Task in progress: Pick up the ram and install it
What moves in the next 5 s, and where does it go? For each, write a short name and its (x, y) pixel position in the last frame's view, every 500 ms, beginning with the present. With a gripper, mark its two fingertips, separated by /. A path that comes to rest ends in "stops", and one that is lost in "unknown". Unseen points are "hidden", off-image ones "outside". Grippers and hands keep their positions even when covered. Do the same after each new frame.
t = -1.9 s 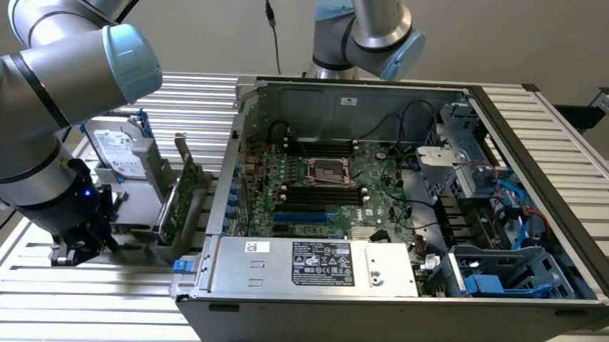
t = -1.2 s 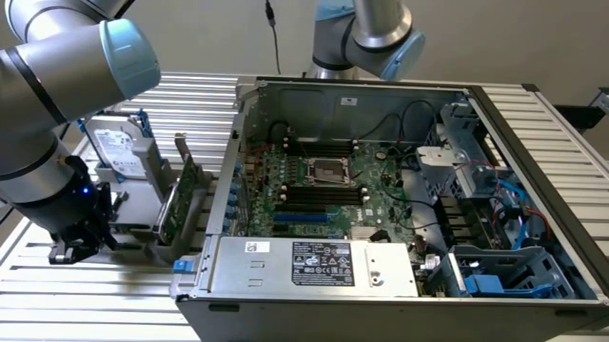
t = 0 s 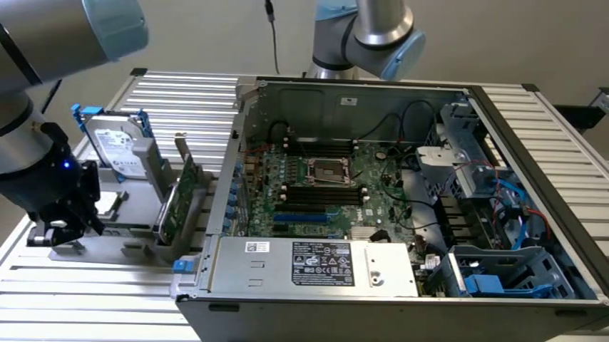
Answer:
green RAM stick: (86, 230) (83, 222) (83, 215) (89, 207) (98, 200) (112, 196) (123, 190) (132, 181) (145, 174) (160, 171) (176, 170)
gripper: (92, 232)/(91, 235) (87, 224)/(86, 227) (89, 216)/(88, 219) (92, 207)/(91, 210) (104, 202)/(103, 204) (120, 199)/(119, 201) (133, 192)/(132, 195) (140, 181)/(139, 184) (154, 174)/(153, 177) (171, 172)/(170, 175) (189, 171)/(188, 174)

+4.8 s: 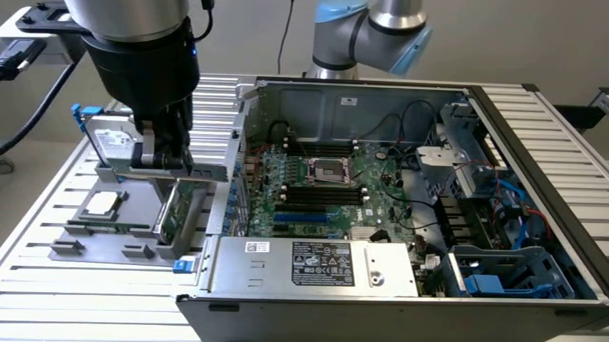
green RAM stick: (168, 170) (187, 169) (207, 167) (227, 166) (246, 166) (265, 166) (285, 166) (305, 167) (325, 168) (343, 167) (346, 160)
gripper: (181, 172)/(180, 174) (201, 170)/(200, 173) (221, 169)/(220, 171) (241, 167)/(240, 170) (258, 166)/(258, 169) (276, 167)/(276, 169) (296, 168)/(296, 171) (315, 171)/(315, 174) (333, 173)/(333, 175) (347, 170)/(347, 173) (351, 162)/(352, 165)

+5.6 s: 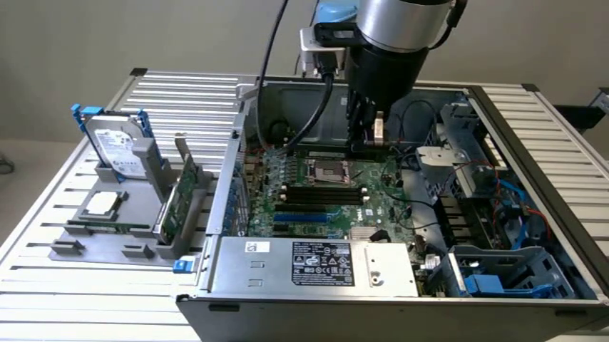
green RAM stick: (344, 154) (342, 151) (340, 149) (339, 148) (338, 149) (336, 151) (335, 153) (332, 157) (330, 161) (328, 165) (328, 166)
gripper: (349, 154)/(350, 156) (348, 152)/(349, 154) (347, 148)/(347, 149) (346, 149)/(346, 151) (345, 153)/(346, 154) (345, 153)/(345, 155) (341, 153)/(341, 155) (336, 157)/(337, 159) (336, 162)/(336, 163) (335, 166)/(335, 167) (334, 169)/(335, 170)

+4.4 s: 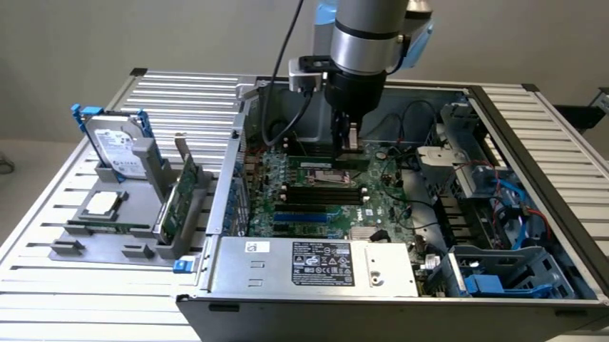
green RAM stick: (328, 164) (328, 166) (327, 167) (327, 167) (327, 169) (326, 173) (326, 176) (325, 180) (325, 183) stops
gripper: (335, 165)/(335, 167) (334, 169)/(335, 170) (334, 169)/(335, 170) (334, 169)/(335, 170) (334, 169)/(335, 170) (334, 173)/(335, 174) (333, 177)/(334, 179) (333, 181)/(333, 182) (332, 184)/(333, 186) stops

